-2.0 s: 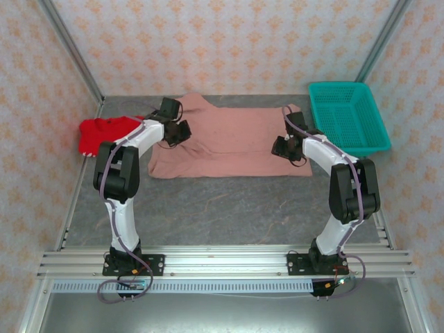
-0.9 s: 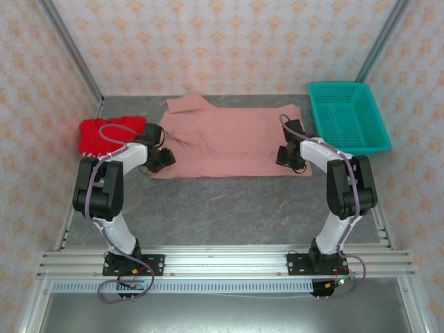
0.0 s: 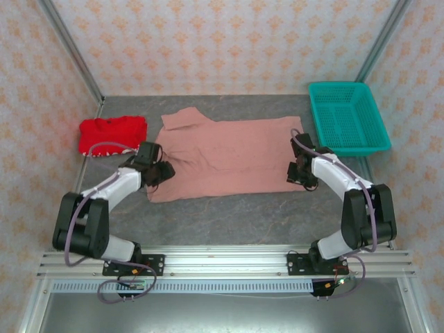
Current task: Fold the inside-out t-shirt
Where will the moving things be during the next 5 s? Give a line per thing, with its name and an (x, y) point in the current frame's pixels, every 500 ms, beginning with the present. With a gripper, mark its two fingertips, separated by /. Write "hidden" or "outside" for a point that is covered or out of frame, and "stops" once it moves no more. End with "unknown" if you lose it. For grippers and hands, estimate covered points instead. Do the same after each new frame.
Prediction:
pink t-shirt: (226, 157) (226, 157) (226, 157) (226, 157) (225, 167) (224, 178) stops
robot's left gripper: (161, 177)/(170, 172) (177, 160)/(181, 158) (180, 151)/(185, 148) (170, 171)/(178, 167) (171, 190)/(179, 186) (157, 196)/(168, 189) (155, 134)/(166, 127) (157, 133)/(167, 129) (163, 131)/(164, 131) stops
robot's right gripper: (294, 180)/(303, 182) (288, 174)/(297, 177) (287, 174)/(296, 177) (285, 169)/(297, 173) (289, 178)/(306, 183) (291, 185)/(308, 191) (280, 144)/(298, 148) (279, 144)/(297, 148) (287, 144)/(303, 148) (288, 139)/(303, 143) (290, 136)/(302, 139)

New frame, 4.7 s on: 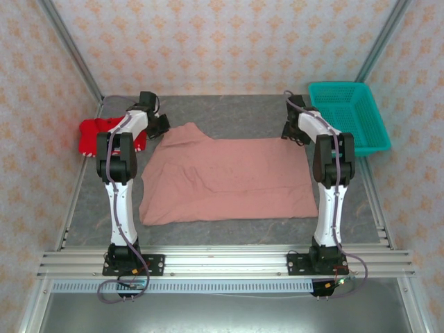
pink t-shirt: (224, 178) (224, 178) (224, 178) (225, 180) (227, 185) (228, 188) stops
robot's left gripper: (165, 131)/(165, 131) (165, 131)/(165, 131) (165, 129)/(165, 129) (159, 118)/(159, 118) (157, 144)/(157, 144) (155, 162)/(155, 162) (155, 167)/(155, 167) (160, 188)/(160, 188) (159, 187)/(159, 187) (155, 183)/(155, 183) (151, 192)/(161, 186)
robot's right gripper: (289, 137)/(303, 140) (290, 136)/(299, 138) (294, 137)/(295, 137) (300, 137)/(300, 137) (305, 150)/(305, 150) (306, 158)/(306, 158) (306, 169)/(306, 169) (304, 169)/(314, 171) (279, 176)/(286, 177) (280, 180)/(287, 181) (278, 174)/(287, 176)

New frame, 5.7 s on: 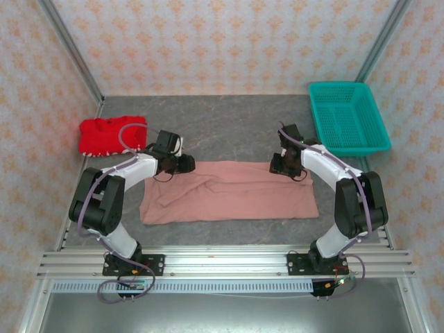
robot's left gripper: (185, 167)/(193, 166) (197, 177)/(197, 177) (188, 186)/(196, 186) (184, 170)/(193, 169) (187, 166)/(187, 166) (188, 182)/(194, 182) (186, 170)/(191, 170) (187, 166)/(188, 166) (195, 193)/(197, 193) (179, 187)/(189, 187) (175, 194)/(181, 194)

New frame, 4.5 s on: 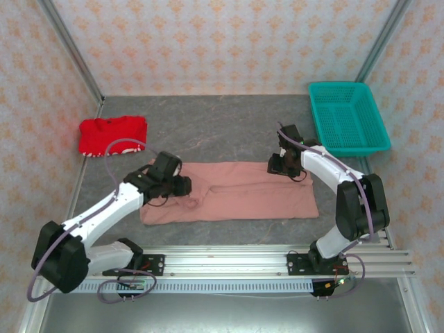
robot's left gripper: (178, 187)/(189, 186) (175, 195)/(181, 194) (175, 202)/(182, 202) (173, 200)/(180, 199) (167, 200)/(173, 199) (163, 194)/(171, 193) (161, 193)/(171, 192) (163, 185)/(175, 183) (160, 184)/(174, 183) (156, 185)/(171, 181) (137, 190)/(159, 178)
robot's right gripper: (272, 170)/(283, 172) (271, 171)/(282, 173) (271, 171)/(282, 173) (289, 172)/(298, 174) (305, 173)/(311, 174) (298, 169)/(307, 172) (299, 163)/(308, 165) (275, 181)/(280, 182) (274, 181)/(283, 183) (279, 186)/(290, 190) (262, 181)/(280, 186)

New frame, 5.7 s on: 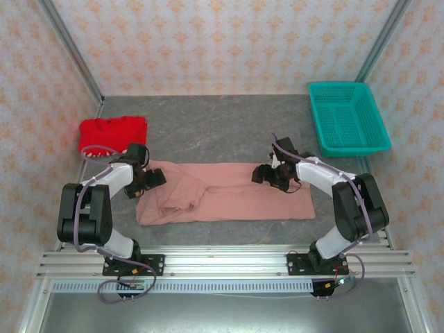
pink t-shirt: (225, 192) (225, 192) (227, 192) (231, 193) (218, 191) (189, 185) (179, 181) (197, 184) (206, 185) (210, 185) (210, 185)
robot's left gripper: (141, 192)/(161, 182) (144, 191)/(161, 184) (158, 191)/(169, 187) (174, 193)/(174, 193) (157, 186)/(157, 186) (131, 171)/(131, 171) (137, 157)/(137, 157) (186, 164)/(186, 164) (208, 175)/(208, 175) (223, 174)/(239, 178) (186, 191)/(204, 188)
robot's right gripper: (255, 180)/(271, 185) (255, 181)/(271, 186) (255, 181)/(271, 186) (255, 181)/(271, 186) (257, 179)/(274, 183) (261, 174)/(278, 178) (262, 174)/(279, 177) (262, 173)/(280, 176) (267, 175)/(285, 179) (270, 178)/(287, 183) (226, 170)/(245, 171)

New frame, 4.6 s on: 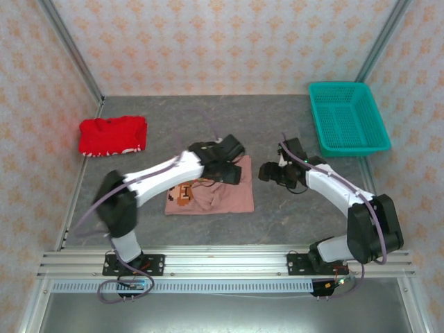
robot's left gripper: (216, 173)/(234, 176) (191, 193)/(209, 189) (221, 196)/(238, 195) (234, 188)/(251, 192) (212, 186)/(230, 188) (226, 195)/(243, 200) (202, 173)/(220, 174) (190, 178)/(209, 178) (189, 180)/(208, 179) (189, 182)/(207, 181) (187, 183)/(205, 183)
robot's right gripper: (263, 176)/(280, 180) (223, 171)/(242, 171) (237, 163)/(250, 163) (247, 164)/(263, 167) (240, 161)/(243, 162) (242, 153)/(246, 153) (250, 176)/(260, 179) (241, 191)/(247, 192) (246, 184)/(246, 184) (257, 188)/(259, 188) (251, 184)/(259, 185)

